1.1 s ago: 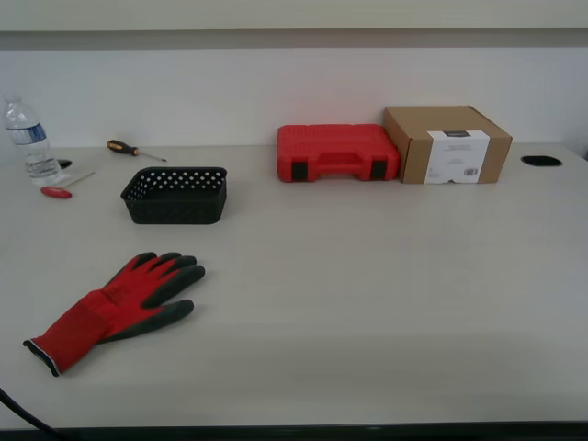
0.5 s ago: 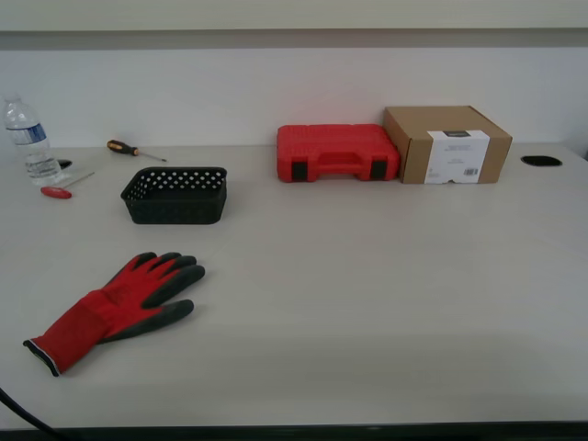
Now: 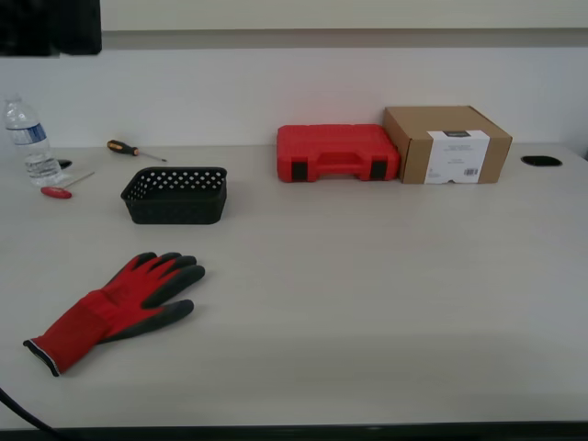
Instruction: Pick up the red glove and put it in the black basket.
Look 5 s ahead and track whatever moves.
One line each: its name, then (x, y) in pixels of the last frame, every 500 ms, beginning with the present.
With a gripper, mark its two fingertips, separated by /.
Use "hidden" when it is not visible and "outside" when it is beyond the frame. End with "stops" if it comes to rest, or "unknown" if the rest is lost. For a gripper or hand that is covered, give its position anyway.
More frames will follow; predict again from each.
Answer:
red and black work glove: (119, 308) (119, 308) (119, 308) (119, 308) (123, 310) (133, 316) (142, 281) (150, 234) (156, 187) (163, 151) (168, 162)
black perforated basket: (175, 195) (175, 195) (175, 195) (175, 195) (175, 195) (175, 195) (181, 185) stops
robot's left gripper: (70, 65)/(70, 65) (105, 224)/(105, 224) (112, 261)/(112, 261) (122, 288)/(122, 288) (103, 279)/(142, 276) (156, 331)/(180, 317) (157, 266)/(158, 265) (146, 190)/(147, 190) (166, 122)/(167, 122) (171, 145)/(172, 145) (161, 148)/(182, 143)

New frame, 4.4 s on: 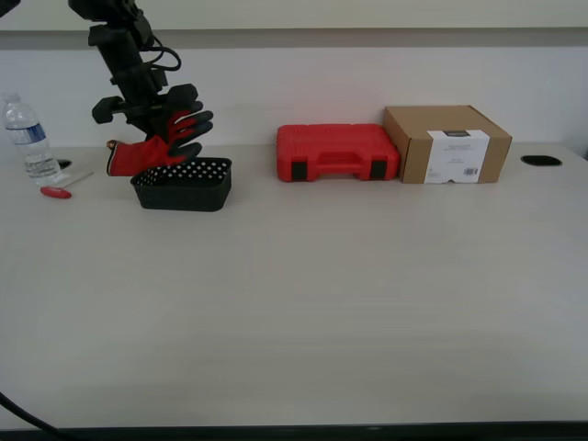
red and black work glove: (162, 149) (167, 160) (172, 171) stops
robot's left gripper: (171, 143)/(172, 143) (164, 146)/(179, 143) (148, 109)/(174, 102) outside outside outside outside outside outside outside outside

